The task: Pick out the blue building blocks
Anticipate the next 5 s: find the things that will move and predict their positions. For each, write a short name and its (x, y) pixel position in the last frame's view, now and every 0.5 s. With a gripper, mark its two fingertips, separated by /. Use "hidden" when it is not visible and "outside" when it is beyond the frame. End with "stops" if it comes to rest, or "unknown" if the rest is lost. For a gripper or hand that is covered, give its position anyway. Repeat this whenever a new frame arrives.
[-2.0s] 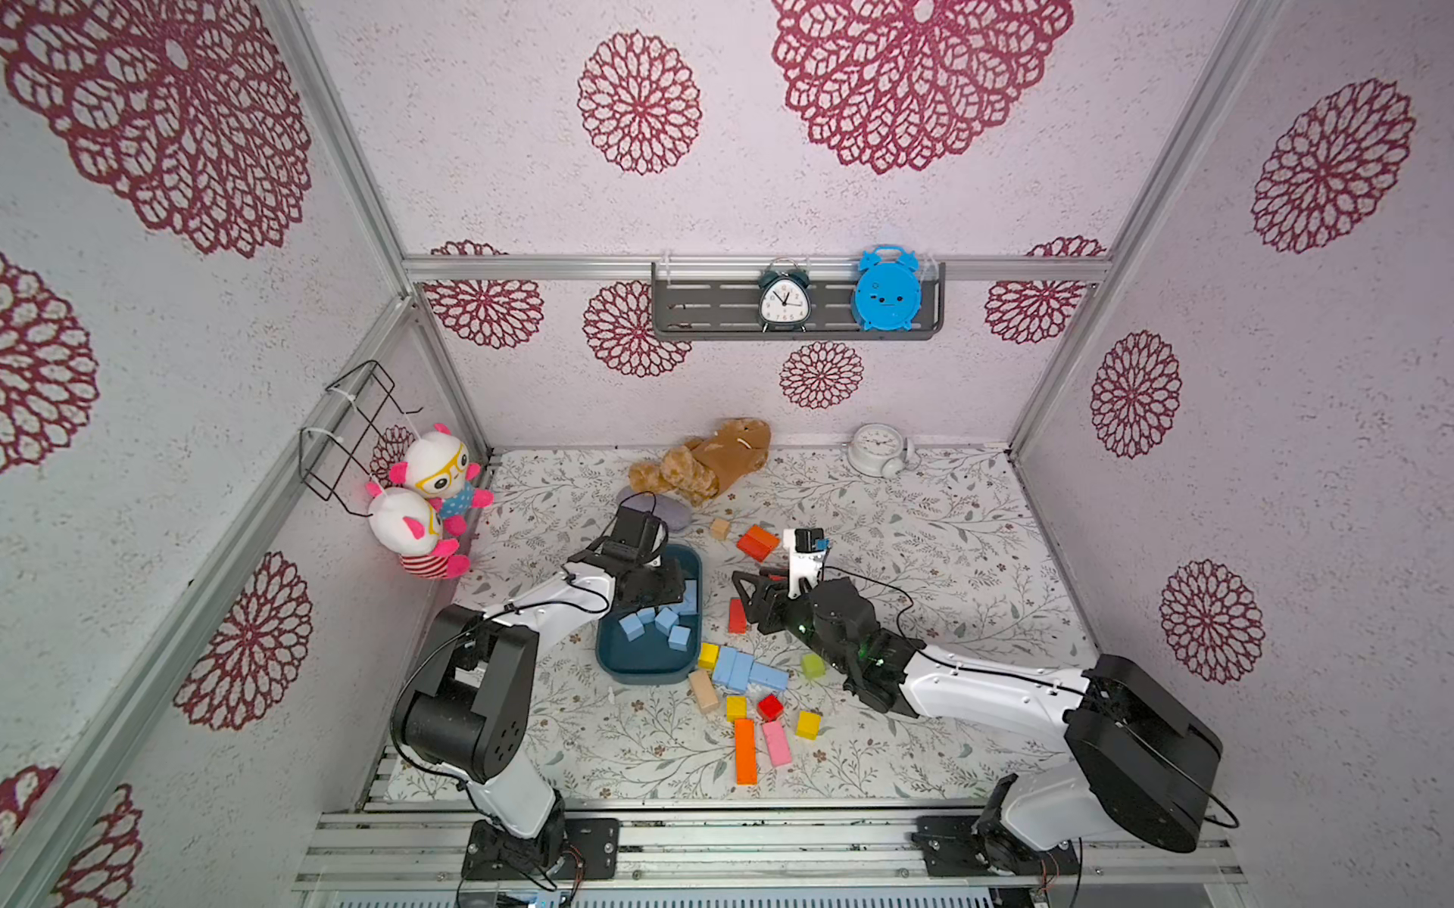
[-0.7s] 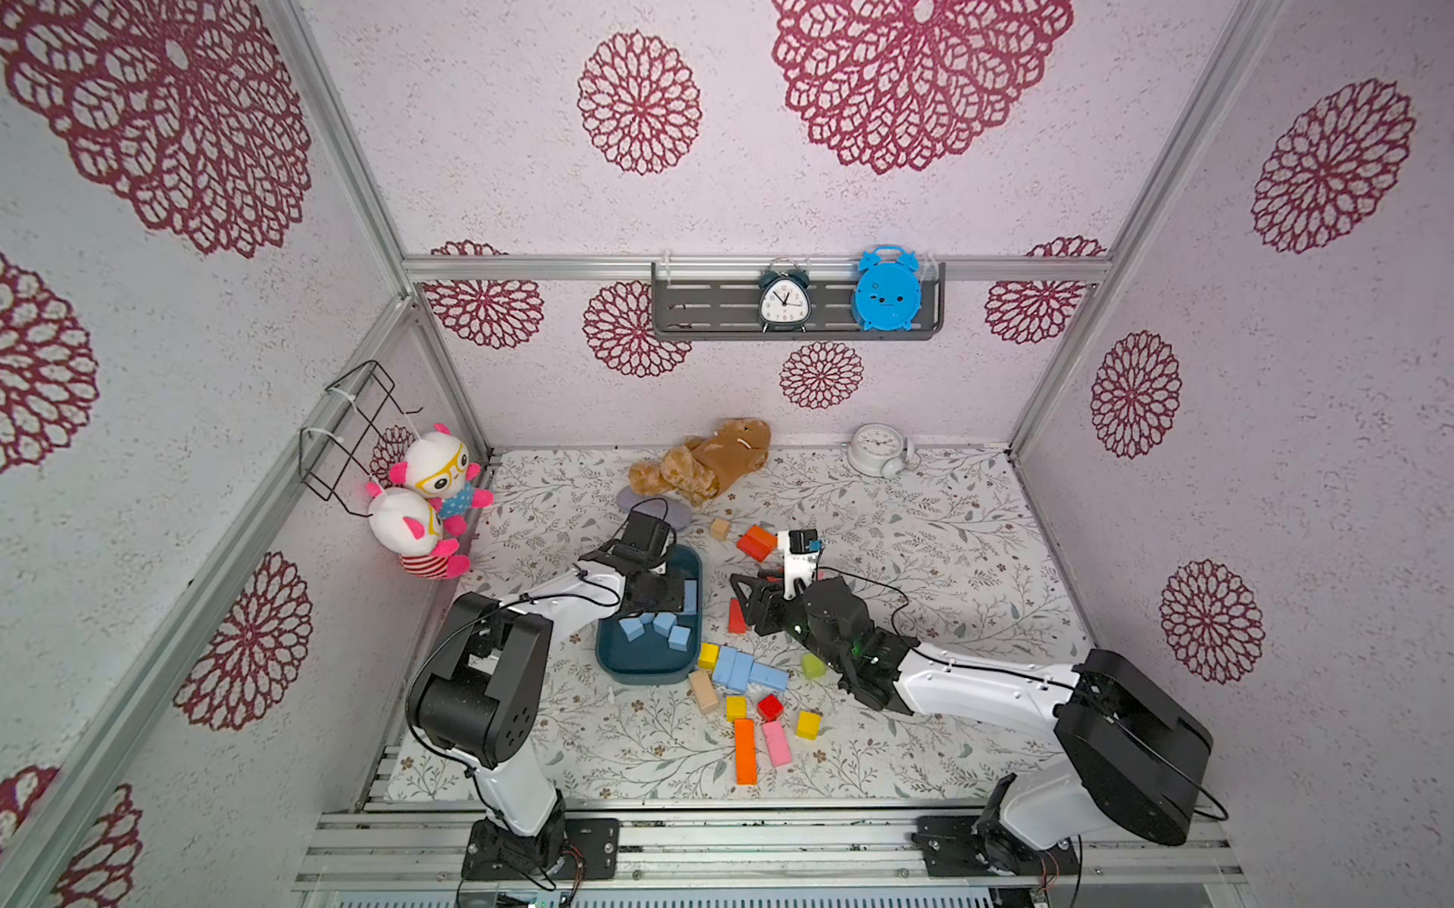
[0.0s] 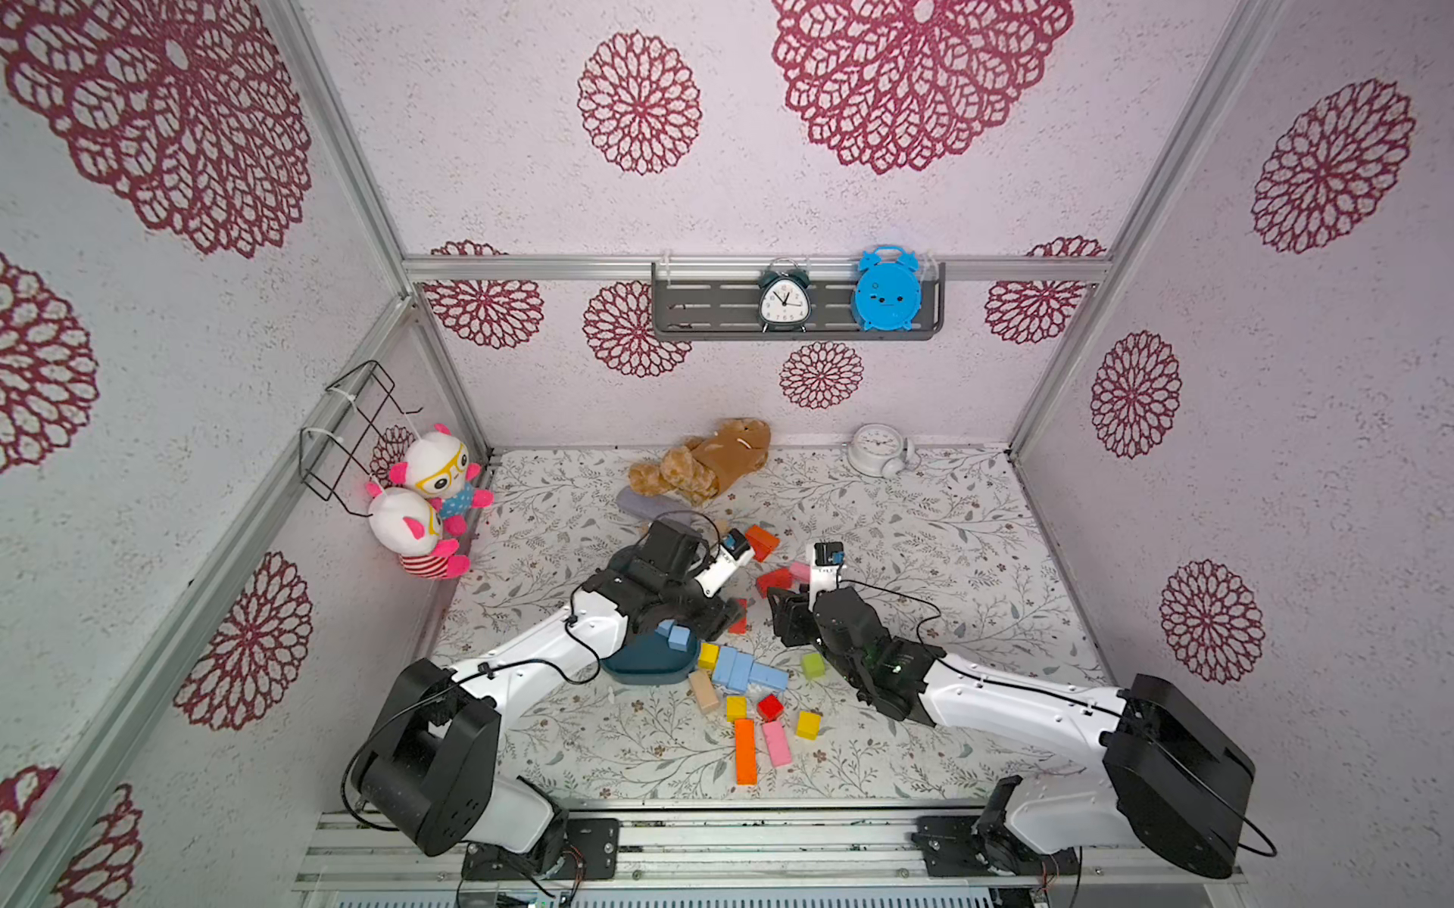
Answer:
long light blue block: (770, 676) (770, 676) (770, 676) hidden hidden (777, 686) hidden hidden hidden (672, 595) (672, 595)
robot's left gripper: (719, 587)/(744, 614) (746, 633)/(751, 671) (762, 660)/(756, 699) (784, 681)/(774, 721) (776, 662)/(767, 706) (777, 667)/(770, 699) (773, 654)/(774, 671) (698, 573)/(713, 578) (648, 592)/(664, 590) stops
robot's right gripper: (769, 590)/(800, 588) (787, 608)/(818, 605) (811, 607)/(843, 607) (808, 597)/(839, 597) (807, 595)/(838, 596) (802, 600)/(833, 600) (824, 594)/(855, 596) (786, 588)/(817, 588) (770, 586)/(799, 585) stops

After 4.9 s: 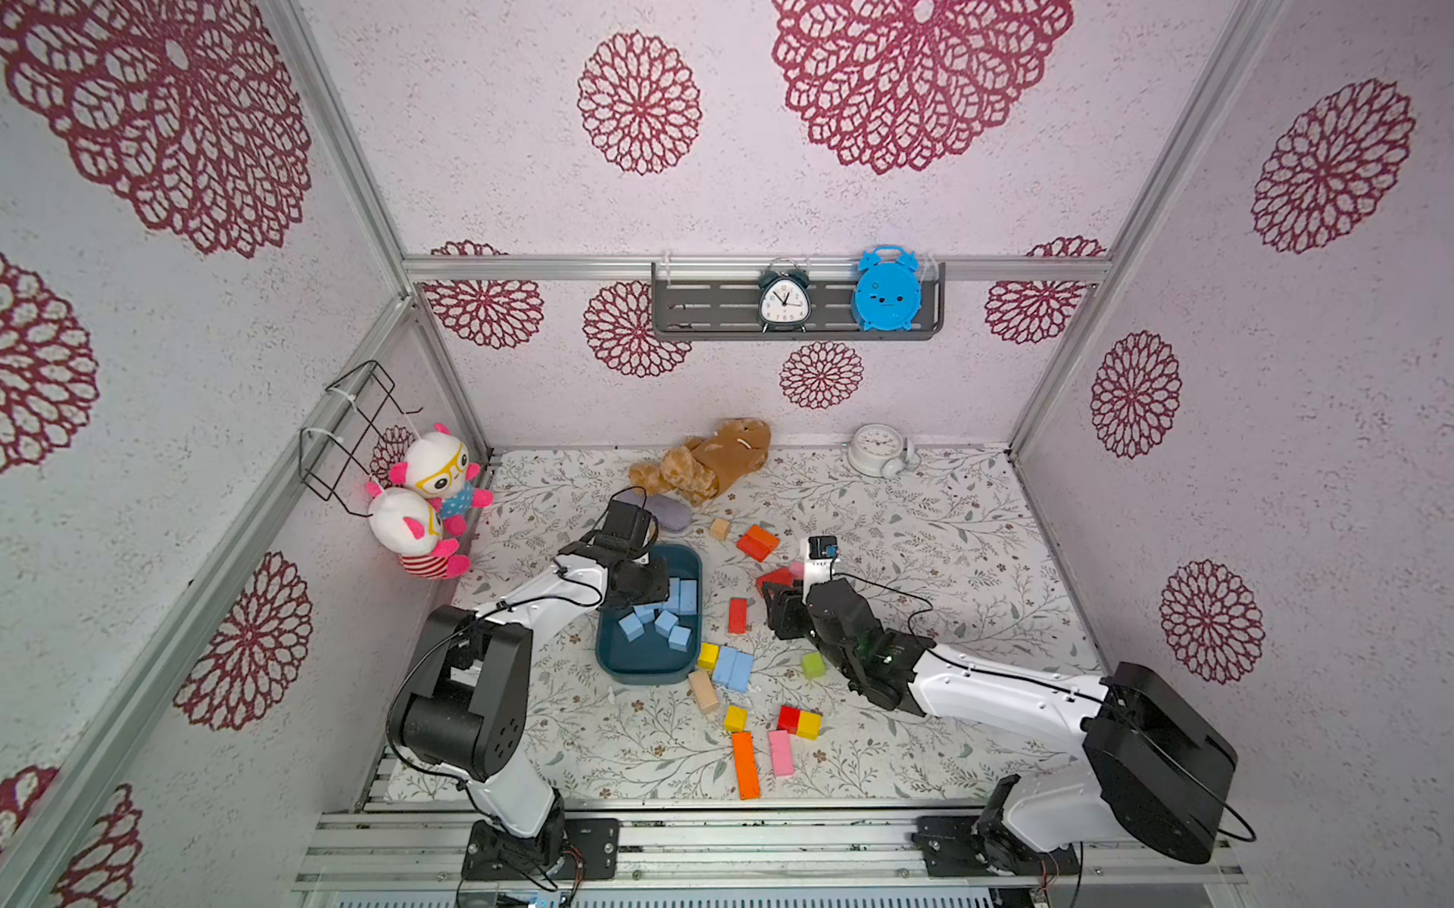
robot's left gripper: (645, 590)/(666, 587) (654, 587)/(675, 584) (642, 578)/(668, 573) (659, 591)/(678, 587) (659, 590)/(672, 588) (654, 588)/(675, 584) (680, 584)/(699, 581) (680, 576)/(709, 577) (727, 619)/(730, 667) (725, 636)/(721, 681) (731, 647)/(727, 682)
robot's right gripper: (764, 585)/(794, 583) (764, 585)/(794, 583) (764, 585)/(794, 583) (764, 585)/(794, 583) (764, 584)/(794, 582) (765, 583)/(794, 581) (765, 583)/(794, 581) (769, 585)/(799, 583) (787, 590)/(816, 589) (799, 594)/(830, 594) (796, 622)/(825, 619)

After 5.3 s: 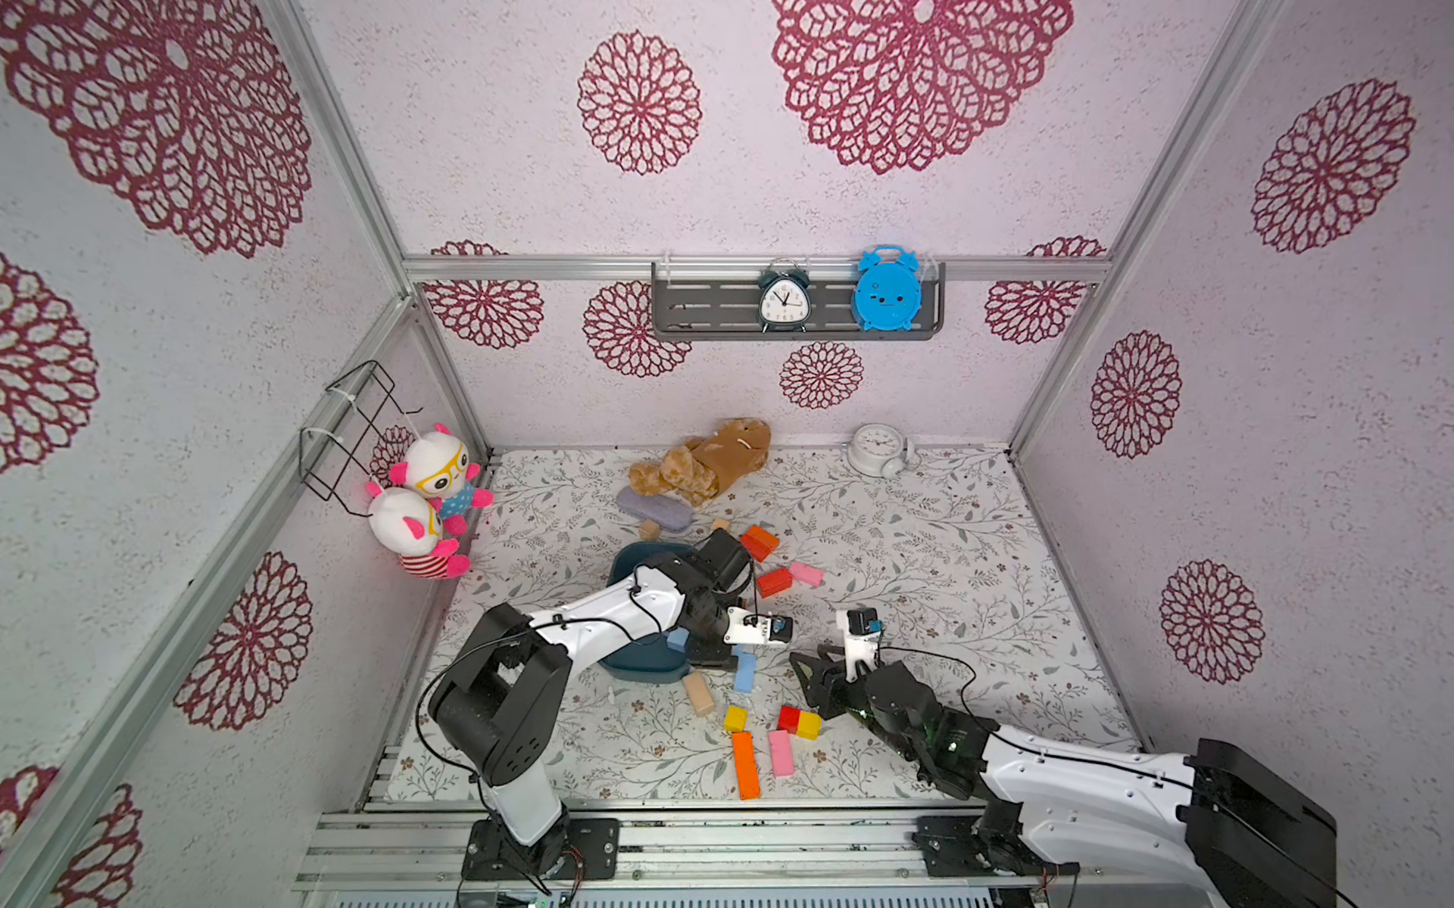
robot's left gripper: (736, 632)/(732, 669) (669, 574)/(673, 609) (658, 580)/(663, 612) (667, 580)/(671, 610) (673, 566)/(678, 607) (709, 572)/(708, 622) (738, 632)/(730, 681) (760, 634)/(751, 682) (754, 641)/(743, 692) (752, 649)/(743, 693) (750, 638)/(743, 672)
robot's right gripper: (790, 658)/(816, 650) (751, 677)/(777, 662) (725, 667)/(754, 651) (724, 667)/(753, 650) (728, 669)/(757, 652) (759, 669)/(788, 657) (793, 673)/(823, 666) stops

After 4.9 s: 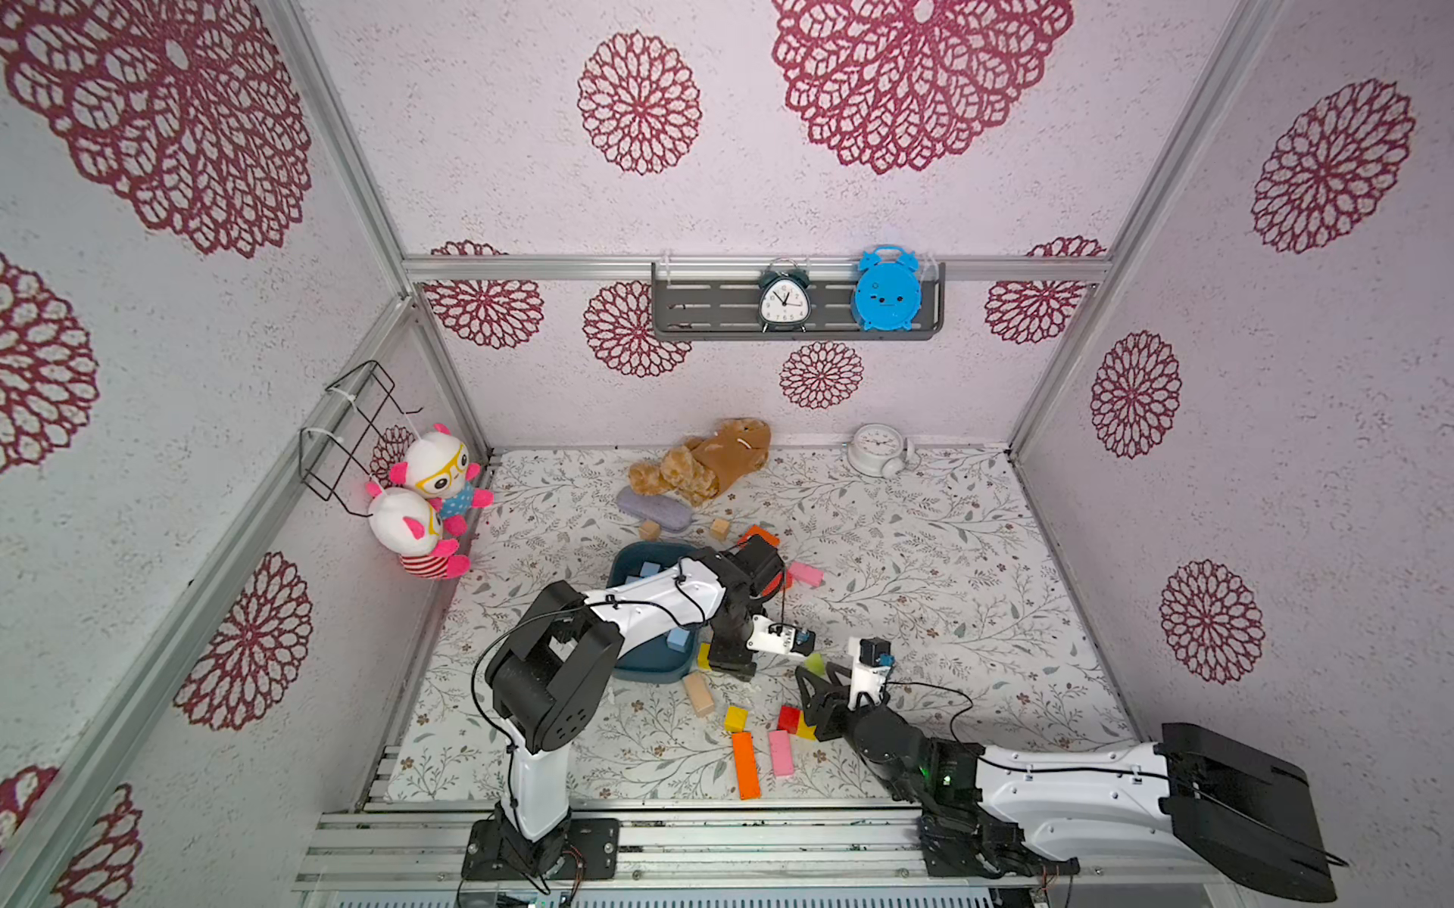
teal plastic bin: (650, 611) (650, 611) (650, 611) (650, 611) (650, 611) (686, 608) (725, 606) stops
long light blue block: hidden (672, 592) (672, 592) (672, 592) (672, 592) (693, 588) (729, 583) stops
long light blue block: hidden hidden hidden hidden (650, 586) (670, 588) (706, 586) stops
long light blue block: hidden hidden hidden (654, 649) (654, 649) (688, 649) (732, 645) stops
yellow cube: (709, 654) (709, 654) (709, 654) (709, 654) (709, 654) (743, 661) (786, 663) stops
red rectangular block: hidden (736, 615) (736, 615) (736, 615) (736, 615) (741, 613) hidden (786, 611) stops
robot's left gripper: (752, 644)/(744, 677) (665, 563)/(669, 597) (649, 631)/(652, 664) (652, 594)/(658, 644) (555, 554)/(579, 597) (616, 574)/(630, 619) (666, 571)/(674, 620) (612, 528)/(655, 559) (551, 537)/(608, 542) (537, 564)/(594, 560) (536, 561)/(595, 557)
robot's right gripper: (797, 672)/(826, 667) (770, 624)/(800, 616) (725, 622)/(753, 609) (722, 621)/(752, 607) (726, 619)/(756, 606) (730, 620)/(761, 607) (768, 605)/(802, 596) (864, 572)/(917, 582) (957, 585)/(1018, 603) (965, 592)/(1025, 605) (964, 576)/(1024, 588)

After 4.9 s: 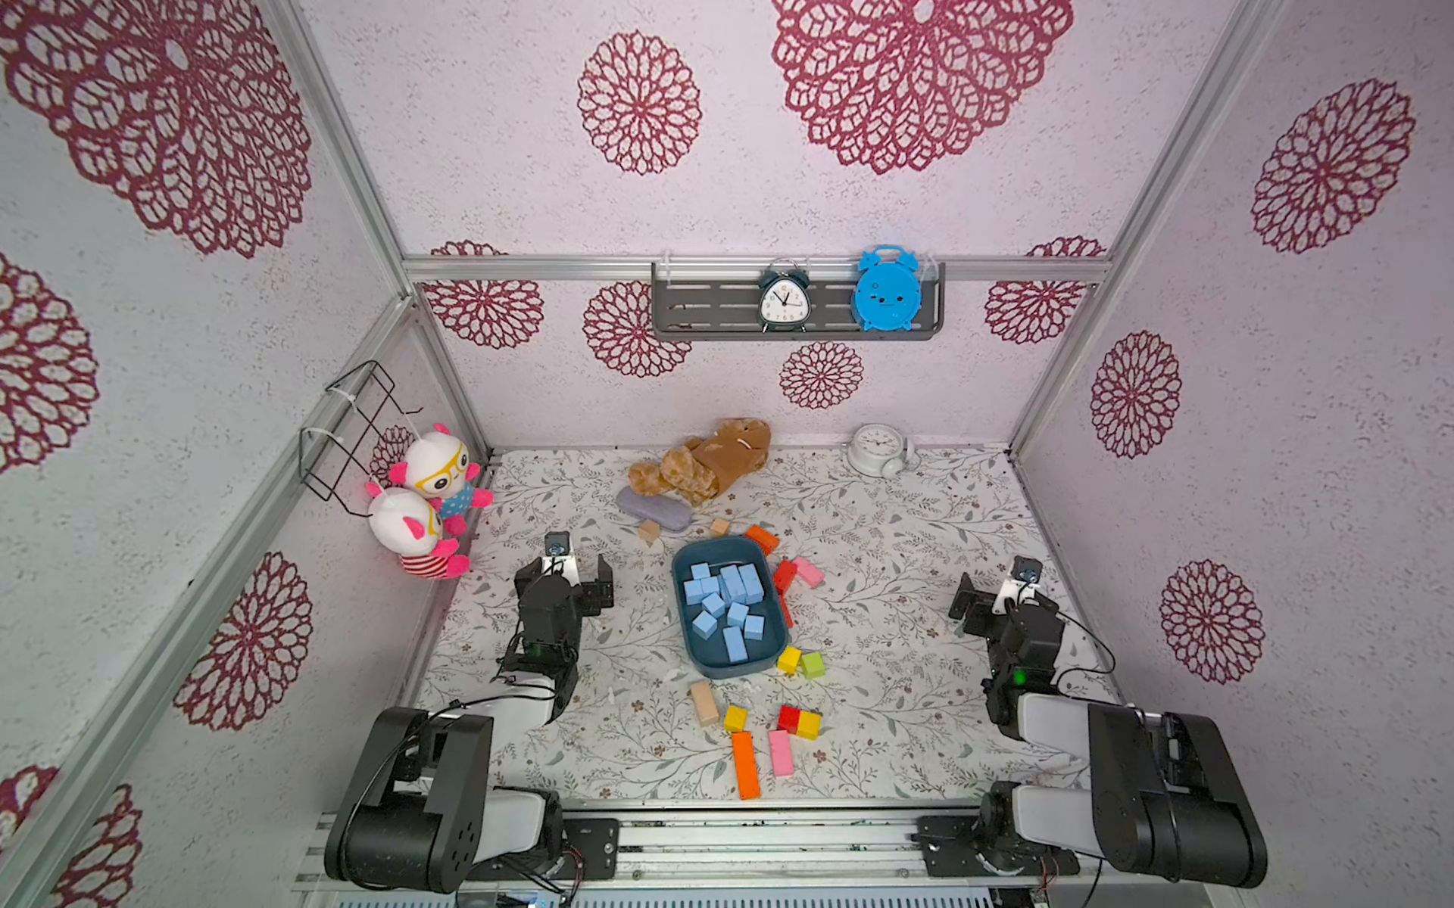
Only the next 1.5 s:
robot's left gripper: (540, 561)/(598, 558) (514, 568)/(572, 559) (484, 572)/(539, 551) (484, 573)/(539, 552)
robot's right gripper: (965, 576)/(1025, 588) (954, 576)/(1013, 586) (935, 575)/(992, 581) (934, 570)/(991, 575)

